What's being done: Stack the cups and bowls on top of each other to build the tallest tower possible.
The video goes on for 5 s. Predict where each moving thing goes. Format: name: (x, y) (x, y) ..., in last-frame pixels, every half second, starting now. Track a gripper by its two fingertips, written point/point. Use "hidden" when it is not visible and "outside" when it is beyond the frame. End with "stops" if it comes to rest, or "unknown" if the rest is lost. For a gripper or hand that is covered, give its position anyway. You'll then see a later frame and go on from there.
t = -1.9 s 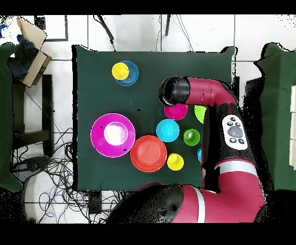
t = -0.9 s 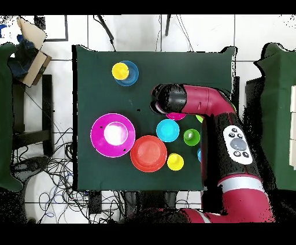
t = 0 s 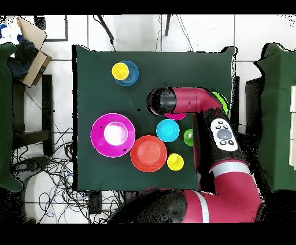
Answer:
gripper: (157, 95)/(165, 99) (156, 97)/(163, 101) (158, 99)/(166, 102) (159, 98)/(167, 102) (160, 94)/(168, 98) (159, 93)/(167, 97) (156, 101)/(164, 104) (157, 105)/(165, 109) (161, 101)/(169, 105) stops

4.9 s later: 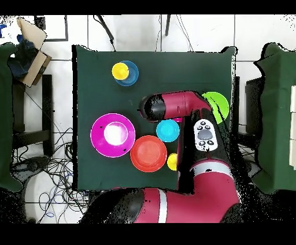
small pink bowl: (179, 111) (179, 112) hidden hidden (173, 101) (161, 86) hidden hidden hidden hidden hidden
gripper: (161, 102)/(169, 105) (163, 102)/(171, 105) (165, 103)/(172, 106) (171, 100)/(171, 100) (165, 96)/(165, 96) (152, 75)/(152, 75) (139, 64)/(139, 64) (133, 63)/(133, 63) (126, 57)/(126, 57) (122, 60)/(122, 60) (118, 64)/(118, 64)

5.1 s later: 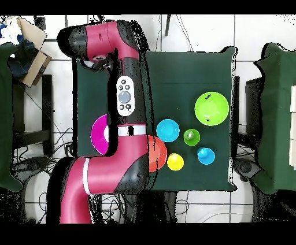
gripper: (117, 64)/(117, 64) (112, 64)/(112, 64) (115, 64)/(115, 64) (119, 65)/(119, 65) (119, 67)/(119, 67) (111, 65)/(117, 71) (104, 65)/(111, 71) (98, 62)/(105, 68) (95, 59)/(101, 65) (102, 58)/(109, 66) (127, 66)/(133, 76)

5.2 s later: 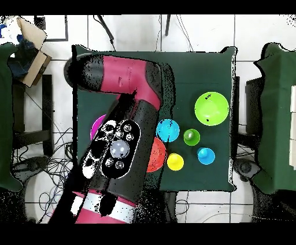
gripper: (133, 71)/(139, 80) (152, 81)/(158, 91) (163, 88)/(167, 97) (162, 95)/(166, 105) (157, 94)/(161, 103) (149, 94)/(154, 103) (130, 95)/(136, 103) (119, 84)/(126, 92) (121, 81)/(127, 89) (124, 84)/(130, 91) (126, 82)/(132, 90)

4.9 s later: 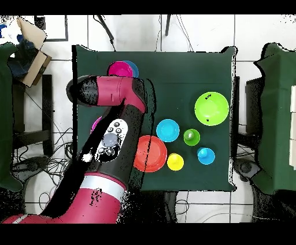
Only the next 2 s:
gripper: (125, 83)/(131, 90) (135, 83)/(141, 92) (146, 85)/(152, 94) (149, 89)/(153, 99) (155, 99)/(159, 108)

